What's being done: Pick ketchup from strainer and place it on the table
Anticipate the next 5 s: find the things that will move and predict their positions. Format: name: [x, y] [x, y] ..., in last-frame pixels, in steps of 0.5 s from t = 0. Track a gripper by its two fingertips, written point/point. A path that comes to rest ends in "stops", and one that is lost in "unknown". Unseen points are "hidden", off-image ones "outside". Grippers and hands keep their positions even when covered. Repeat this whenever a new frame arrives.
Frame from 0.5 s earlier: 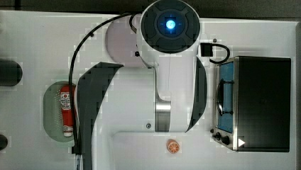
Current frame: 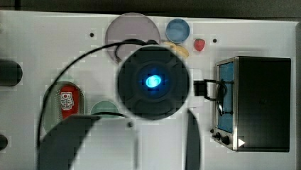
red ketchup bottle: [69, 110] [69, 110] [69, 110] [69, 110] [69, 110] [69, 110] [67, 107] [59, 96] [52, 85] [84, 65] [146, 55]
gripper: [162, 103]/[136, 79] [98, 93]/[69, 79] [50, 116]/[23, 113] [47, 112]/[22, 113] [69, 114]/[48, 114] [76, 111]/[57, 110] [74, 109]/[61, 108] [56, 110]/[40, 107] [42, 97]/[24, 91] [93, 66]/[76, 57] [167, 63]/[153, 54]

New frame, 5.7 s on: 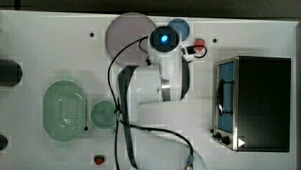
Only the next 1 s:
gripper: [173, 76]/[159, 69] [161, 95]/[148, 89] [162, 104]/[145, 96]

